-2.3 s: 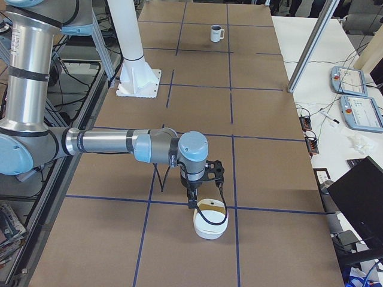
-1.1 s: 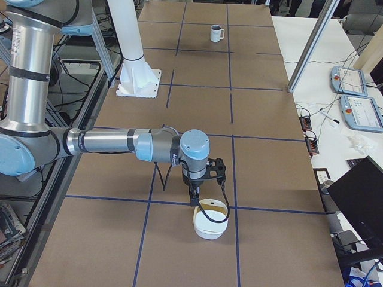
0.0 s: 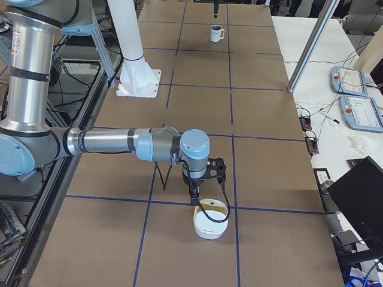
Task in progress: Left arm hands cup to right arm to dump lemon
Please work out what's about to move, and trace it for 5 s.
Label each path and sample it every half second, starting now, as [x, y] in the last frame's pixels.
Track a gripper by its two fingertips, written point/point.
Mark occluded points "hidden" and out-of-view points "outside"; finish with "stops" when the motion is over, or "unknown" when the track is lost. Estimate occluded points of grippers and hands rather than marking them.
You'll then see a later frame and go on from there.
white mug: [217, 33] [217, 33] [217, 33] [217, 33] [219, 32] [223, 33] [226, 33] [230, 35] [233, 38] [237, 42] [234, 46]
robot's left gripper: [217, 14]/[216, 19] [216, 24]/[216, 29] [216, 28]/[216, 33] [217, 32]/[217, 33] [218, 29]/[218, 29] [225, 25]/[225, 26] [228, 30]/[227, 30] [230, 32]/[230, 32] [233, 35]/[233, 35] [237, 39]/[237, 39] [236, 43]/[236, 44]
robot's right gripper: [193, 180]/[194, 202] [193, 180]/[194, 202] [193, 181]/[194, 202] [193, 181]/[194, 202] [194, 176]/[196, 197] [204, 159]/[212, 178] [227, 134]/[239, 150] [238, 109]/[248, 120] [236, 86]/[243, 97] [225, 74]/[231, 83] [215, 67]/[220, 75]

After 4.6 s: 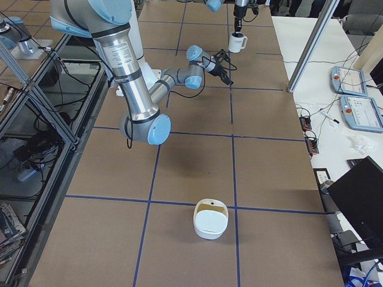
white mug: [237, 42] [234, 47] [231, 51] [229, 54] [226, 56] [224, 57] [222, 59] stops
robot's left gripper: [237, 39]/[237, 39] [235, 44]/[235, 44] [232, 47]/[232, 47] [229, 49]/[229, 49] [227, 51]/[227, 52] [224, 53]/[224, 54] [222, 55]/[222, 55] [221, 55]/[220, 55] [220, 55]/[220, 55] [219, 55]/[219, 55] [219, 51]/[218, 55]
robot's right gripper: [223, 74]/[229, 82] [214, 66]/[219, 74] [211, 61]/[215, 69] [212, 59]/[217, 67] [217, 58]/[221, 65] stops

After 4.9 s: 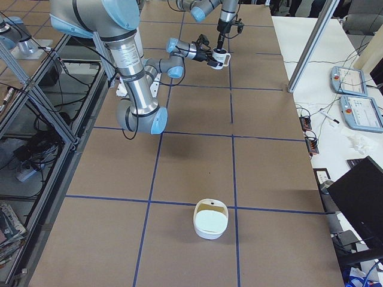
white mug: [220, 59] [220, 61] [220, 62] [220, 72] [217, 92] [211, 115] [205, 138] [213, 153] [219, 166] [222, 172] [222, 177]
yellow-green lemon: hidden hidden hidden hidden hidden hidden [204, 139] [210, 152] [215, 161] hidden hidden
robot's left gripper: [219, 53]/[218, 56] [221, 43]/[220, 49] [225, 34]/[226, 39] [229, 24]/[229, 30] [230, 15]/[230, 21] stops
robot's right gripper: [219, 59]/[223, 65] [219, 60]/[223, 66] [218, 62]/[222, 69] [220, 69]/[223, 76] [217, 86]/[219, 95] [209, 111]/[211, 124] [206, 130]/[208, 146] [216, 146]/[216, 164] [221, 155]/[217, 172] [226, 167]/[220, 179] [233, 170]/[225, 175]

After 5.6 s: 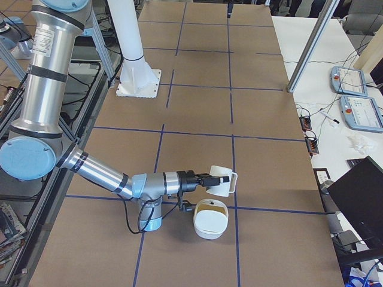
white mug: [220, 181] [217, 188] [217, 189] [217, 189] [215, 187] [211, 184] [210, 189] [214, 180] [220, 166] [238, 144] [252, 124]
robot's right gripper: [231, 177]/[223, 175] [225, 187]/[218, 183] [224, 188]/[217, 183] [225, 188]/[218, 182] [224, 185]/[217, 181] [220, 176]/[212, 181] [215, 177]/[211, 192] [212, 178]/[211, 198] [218, 163]/[219, 182] [234, 141]/[237, 158] [250, 121]/[254, 136]

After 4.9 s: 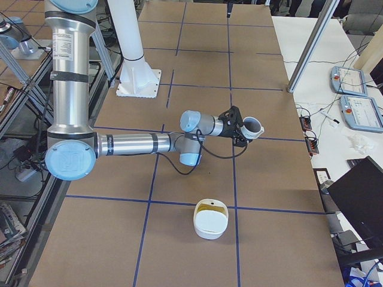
white mug: [251, 129] [254, 112] [252, 94] [241, 74] [237, 67] [232, 61] [229, 55] stops
robot's left gripper: [229, 14]/[228, 20] [229, 14]/[229, 20] [229, 17]/[229, 22] [229, 22]/[230, 28] [229, 27]/[231, 33] [229, 31]/[232, 37] [227, 35]/[231, 41] [226, 38]/[230, 44] [228, 41]/[231, 47] [226, 43]/[229, 49] [225, 45]/[228, 50]
robot's right gripper: [245, 127]/[250, 142] [253, 111]/[258, 123] [251, 96]/[256, 106] [241, 77]/[245, 83] [234, 61]/[237, 68] [229, 58]/[231, 64] [229, 55]/[231, 62] stops

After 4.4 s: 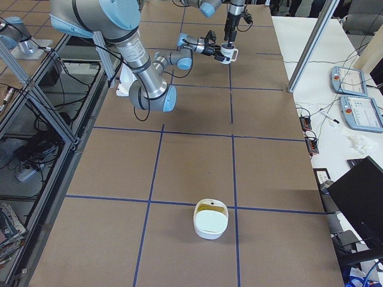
white mug: [228, 54] [228, 54] [228, 54] [228, 54] [228, 54] [227, 54] [227, 54] [228, 54] [228, 53] [233, 40] [234, 30]
robot's left gripper: [226, 43]/[230, 48] [225, 45]/[228, 50] [225, 46]/[227, 50] [225, 47]/[227, 50] [226, 48]/[227, 50] [226, 49]/[226, 49] [226, 49]/[226, 49] [226, 48]/[226, 49] [227, 47]/[227, 47] [234, 35]/[234, 35] [233, 23]/[233, 23]
robot's right gripper: [228, 53]/[230, 60] [228, 54]/[230, 60] [228, 54]/[230, 60] [228, 54]/[230, 60] [227, 54]/[230, 60] [227, 54]/[229, 60] [225, 56]/[228, 63] [221, 60]/[223, 66] [219, 62]/[221, 68] [223, 63]/[226, 71] [234, 74]/[237, 82]

